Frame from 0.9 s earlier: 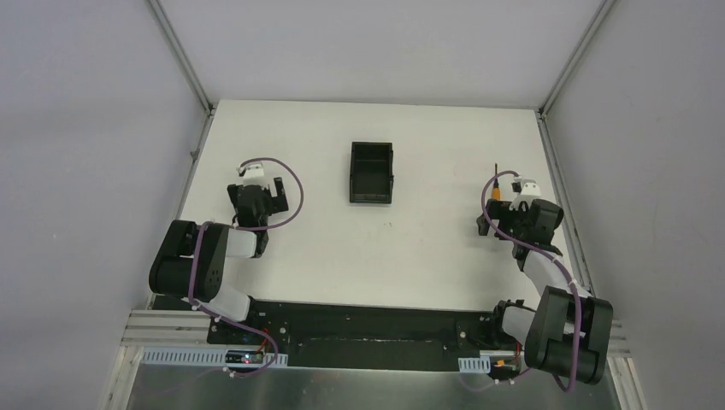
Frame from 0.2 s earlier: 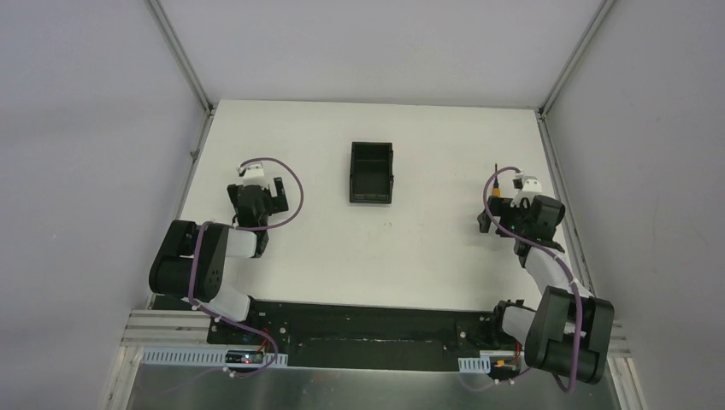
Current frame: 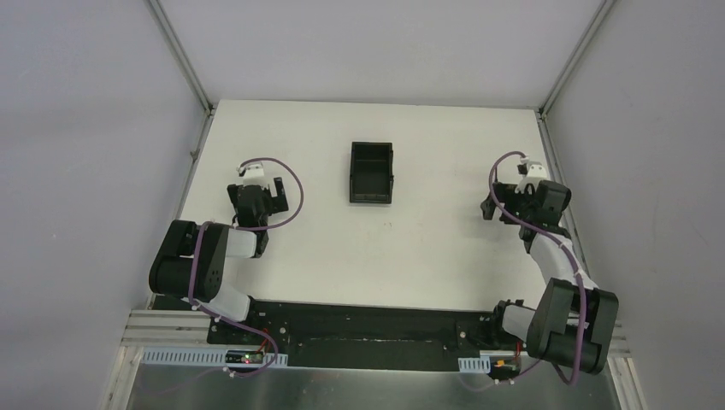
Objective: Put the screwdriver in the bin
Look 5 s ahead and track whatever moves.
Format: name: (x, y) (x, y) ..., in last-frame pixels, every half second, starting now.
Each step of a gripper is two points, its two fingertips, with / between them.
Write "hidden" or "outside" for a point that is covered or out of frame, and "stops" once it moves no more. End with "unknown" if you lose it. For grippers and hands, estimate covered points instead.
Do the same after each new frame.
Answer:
orange-handled screwdriver: (495, 187) (495, 187) (495, 187) (495, 187) (498, 187) (498, 188) (489, 176) (460, 161) (421, 153) (389, 154) (374, 155)
right gripper: (486, 217)/(506, 222) (493, 185)/(514, 187) (487, 182)/(508, 185) (486, 189)/(509, 190) (493, 187)/(504, 189) (494, 188)/(502, 190) (486, 176)/(494, 177) (456, 160)/(464, 162) (417, 152)/(425, 153) (386, 153)/(394, 153) (370, 154)/(377, 154)

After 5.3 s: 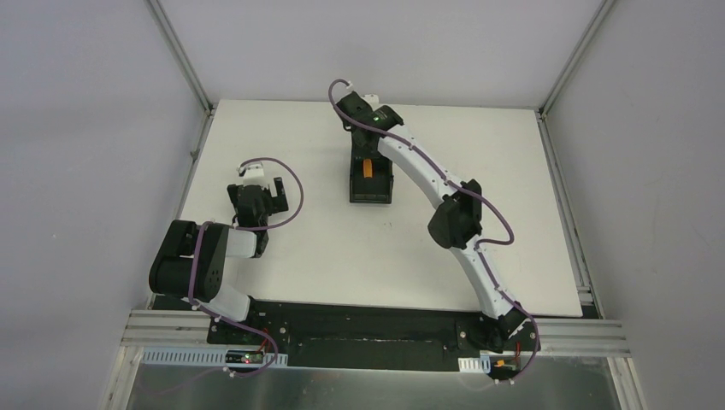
orange-handled screwdriver: (367, 155) (372, 160) (372, 164) (371, 167) (370, 169) (372, 171) (373, 173) stops
right gripper: (362, 155)/(370, 155) (367, 160)/(375, 160) (367, 164)/(375, 164) (367, 167)/(375, 167) (366, 168)/(375, 168) (367, 169)/(376, 169) (364, 171)/(378, 171) (361, 172)/(379, 171) (358, 159)/(377, 160) (379, 145)/(397, 144) (422, 150)/(442, 149)

